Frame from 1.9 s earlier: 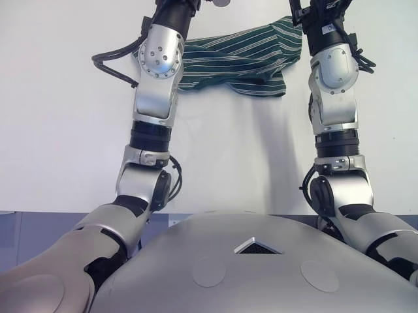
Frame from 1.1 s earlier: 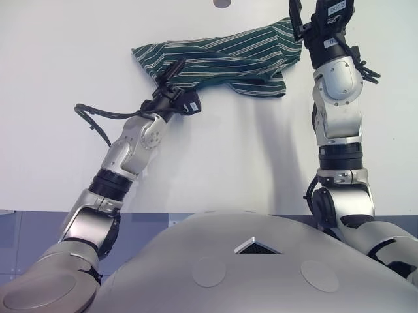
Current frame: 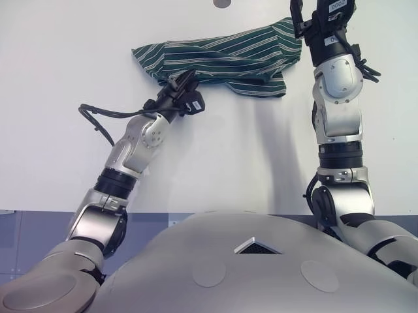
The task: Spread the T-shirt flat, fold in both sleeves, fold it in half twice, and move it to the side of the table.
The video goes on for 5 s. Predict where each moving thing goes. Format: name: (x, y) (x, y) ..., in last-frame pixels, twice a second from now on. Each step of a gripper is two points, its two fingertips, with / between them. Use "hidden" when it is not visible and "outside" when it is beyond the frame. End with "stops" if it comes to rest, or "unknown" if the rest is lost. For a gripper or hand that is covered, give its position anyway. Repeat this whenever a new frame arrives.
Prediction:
green striped T-shirt: (223, 61) (221, 58) (221, 57) (221, 57) (227, 83) (238, 126) (248, 169) (233, 121) (222, 78) (220, 69) (220, 73)
left gripper: (195, 70)/(199, 80) (183, 23)/(185, 25) (190, 21)/(193, 23) (190, 19)/(192, 22) (196, 56)/(197, 59) (206, 117)/(206, 120) (216, 178)/(215, 182) (194, 38)/(193, 42) outside outside (174, 143)/(174, 157)
right gripper: (294, 0)/(325, 0) (287, 4)/(330, 0) (266, 61)/(261, 83) (261, 62)/(259, 71) (270, 89)/(269, 93) (287, 133)/(287, 137) (304, 177)/(305, 181) (293, 42)/(294, 46) outside (265, 0)/(259, 13) (296, 104)/(289, 118)

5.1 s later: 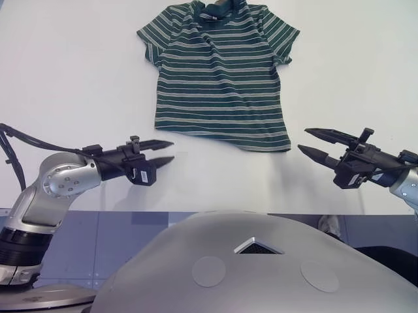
green striped T-shirt: (220, 74) (220, 74) (220, 74) (214, 92) (210, 78) (206, 71) (206, 71) (206, 71) (207, 79) (208, 87) (211, 98)
left gripper: (174, 143)/(174, 157) (173, 106)/(175, 131) (176, 106)/(175, 122) (187, 151)/(186, 157) (183, 117)/(182, 120) (180, 66)/(179, 69) (196, 73)/(192, 85) (177, 75)/(175, 87) (179, 111)/(178, 119) (182, 146)/(180, 151) (170, 142)/(163, 146)
right gripper: (304, 130)/(297, 145) (298, 149)/(293, 170) (272, 123)/(273, 140) (281, 144)/(281, 151) (278, 90)/(278, 95) (252, 68)/(250, 72) (251, 70)/(249, 75) (250, 72)/(248, 76) (268, 97)/(268, 101) (287, 122)/(287, 126) (293, 113)/(298, 113)

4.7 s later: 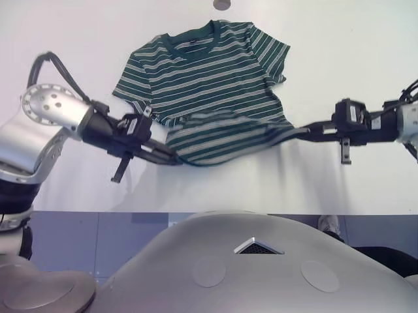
green striped T-shirt: (209, 91) (212, 103) (216, 116) (217, 124) (217, 124) (218, 124) (219, 124) (221, 125) stops
left gripper: (183, 160)/(182, 164) (162, 130)/(151, 135) (141, 100)/(121, 106) (126, 82)/(105, 88) (123, 87)/(112, 90) (127, 90)/(123, 91) (140, 75)/(135, 77) (158, 41)/(145, 42) (177, 7)/(155, 7) (201, 0)/(180, 0) (202, 0)/(183, 0)
right gripper: (294, 132)/(295, 136) (293, 100)/(301, 99) (291, 69)/(307, 61) (282, 41)/(303, 32) (273, 27)/(295, 19) (279, 24)/(301, 17) (282, 28)/(304, 23) (295, 50)/(316, 48) (308, 71)/(328, 73) (302, 65)/(318, 69) (293, 64)/(300, 67)

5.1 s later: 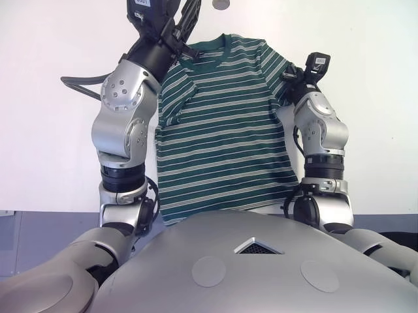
green striped T-shirt: (223, 125) (222, 127) (221, 128) (221, 130) (221, 130) (221, 130) (221, 130) (221, 130) (221, 130) (218, 121) (215, 102)
left gripper: (201, 0)/(182, 0) (197, 0)/(179, 0) (195, 0)/(178, 0) (197, 0)/(180, 0) (155, 110)/(166, 138) (158, 190)/(157, 208) (167, 183)/(164, 202) (168, 191)/(165, 207) (167, 199)/(165, 207) (171, 175)/(171, 179) (164, 124)/(164, 128)
right gripper: (292, 65)/(297, 67) (266, 56)/(271, 56) (231, 57)/(235, 55) (208, 53)/(227, 43) (305, 125)/(287, 147) (329, 190)/(319, 207) (298, 182)/(291, 199) (298, 186)/(296, 195) (297, 186)/(297, 191) (302, 158)/(301, 162) (295, 104)/(294, 108)

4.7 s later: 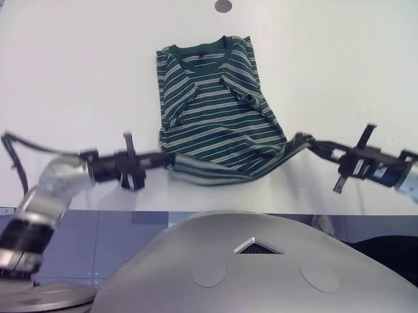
green striped T-shirt: (217, 115) (214, 94) (211, 73) (211, 71) (211, 72) (211, 71) (213, 75) (233, 107) (275, 129) (291, 137) (290, 136)
left gripper: (174, 156)/(174, 160) (158, 103)/(158, 106) (141, 49)/(141, 52) (152, 18)/(159, 32) (171, 22)/(176, 42) (173, 27)/(177, 49) (165, 8)/(176, 33) outside (238, 148)/(237, 167) (253, 152)/(250, 171) (278, 158)/(272, 177)
right gripper: (305, 140)/(304, 143) (288, 80)/(287, 84) (272, 20)/(271, 25) (273, 4)/(274, 6) (255, 11)/(249, 22) (218, 54)/(208, 68) (204, 100)/(203, 107) (245, 115)/(250, 135) (316, 101)/(320, 123) (338, 115)/(344, 139) (327, 148)/(336, 172)

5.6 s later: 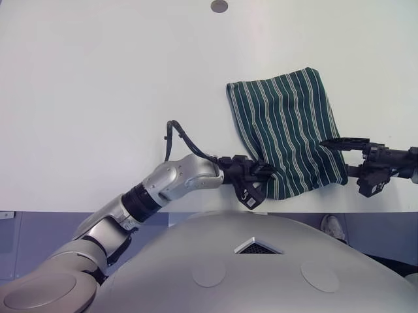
green striped T-shirt: (287, 134) (287, 133) (286, 132) (279, 128) (274, 121) (261, 148) (255, 152) (253, 143) (251, 134) (255, 125) (256, 123)
left gripper: (278, 169)/(274, 175) (262, 158)/(261, 163) (247, 157)/(243, 167) (266, 157)/(262, 163) (260, 152)/(258, 156) (230, 174)/(228, 176) (224, 161)/(223, 164) (229, 131)/(227, 136) (233, 100)/(233, 108) (238, 53)/(251, 78) (256, 0)/(286, 19)
right gripper: (319, 143)/(330, 167) (318, 152)/(327, 160) (315, 156)/(321, 159) (304, 153)/(308, 155) (295, 149)/(299, 151) (294, 180)/(296, 182) (289, 179)/(291, 182) (283, 162)/(284, 166) (281, 142)/(279, 148) (300, 95)/(289, 110) (329, 62)/(311, 80)

